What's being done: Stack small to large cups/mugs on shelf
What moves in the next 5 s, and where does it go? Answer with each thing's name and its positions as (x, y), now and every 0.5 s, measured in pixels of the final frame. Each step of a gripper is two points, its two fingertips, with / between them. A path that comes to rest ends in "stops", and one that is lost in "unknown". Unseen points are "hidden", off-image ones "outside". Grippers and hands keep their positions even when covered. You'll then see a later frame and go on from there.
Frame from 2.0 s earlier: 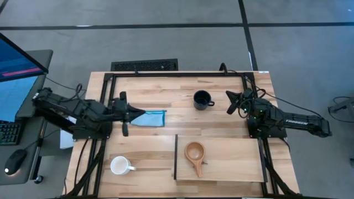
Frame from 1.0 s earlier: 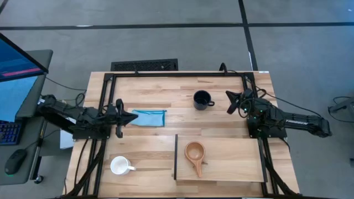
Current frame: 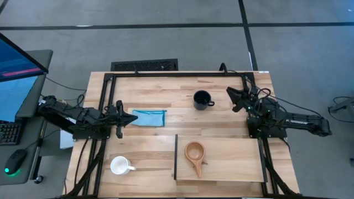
robot's right gripper: (227, 89)/(228, 87) (227, 88)/(228, 86) (223, 80)/(226, 77) (214, 79)/(218, 77) (204, 84)/(207, 81) (201, 89)/(202, 84) (199, 91)/(198, 87) (193, 94)/(192, 90) stops

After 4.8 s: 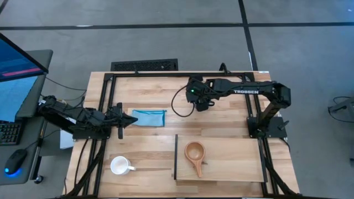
robot's right gripper: (193, 97)/(192, 88) (194, 96)/(192, 88) (194, 96)/(193, 90) (196, 97)/(195, 92) (196, 96)/(194, 92) (196, 96)/(195, 92) (197, 95)/(196, 91) (195, 96)/(194, 93) (198, 93)/(197, 92) (200, 90)/(200, 89) (205, 86)/(205, 85)

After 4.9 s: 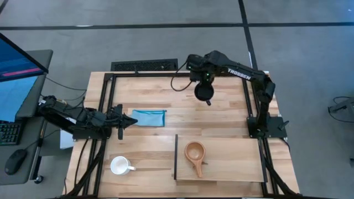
dark blue mug: (204, 92) (208, 101) (212, 109) (219, 125) (225, 148) (223, 151) (221, 155) (220, 158) stops
robot's right gripper: (204, 86)/(204, 85) (206, 87)/(207, 86) (213, 97)/(213, 96) (223, 118)/(223, 117) (226, 137)/(227, 136) (228, 141)/(229, 140) (224, 147)/(225, 146) (223, 150)/(224, 149) stops

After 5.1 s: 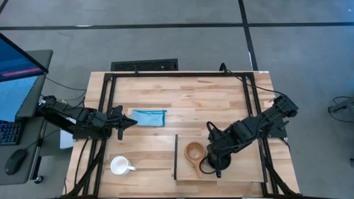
robot's right gripper: (222, 151)/(223, 149) (223, 152)/(224, 150) (222, 153)/(224, 149) (221, 157)/(225, 148) (216, 148)/(220, 140) (209, 136)/(209, 126) (190, 120)/(192, 113) (204, 91)/(204, 90) (219, 85)/(219, 84) (214, 94)/(214, 94) (220, 95)/(220, 95)

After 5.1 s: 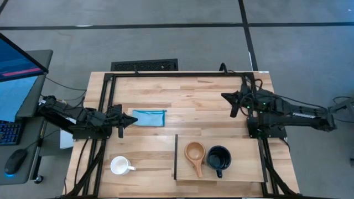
robot's left gripper: (138, 120)/(138, 120) (138, 118)/(138, 118) (138, 119)/(138, 119) (138, 118)/(138, 118) (138, 113)/(138, 116) (137, 119)/(137, 123) (127, 128)/(127, 133) (113, 152)/(116, 155) (108, 162)/(112, 164) (108, 164)/(113, 166) (109, 161)/(114, 163)

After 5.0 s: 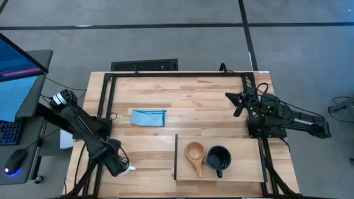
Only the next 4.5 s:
white mug: (121, 166) (121, 166) (122, 166) (122, 166) (123, 165) (124, 164) (134, 151) (150, 126) (168, 105) (182, 101)
robot's left gripper: (109, 161)/(114, 163) (114, 162)/(118, 165) (115, 162)/(119, 165) (115, 162)/(119, 165) (115, 162)/(118, 165) (116, 162)/(116, 162) (127, 148)/(127, 148) (146, 123)/(146, 123) (161, 94)/(161, 94) (182, 93)/(182, 93)

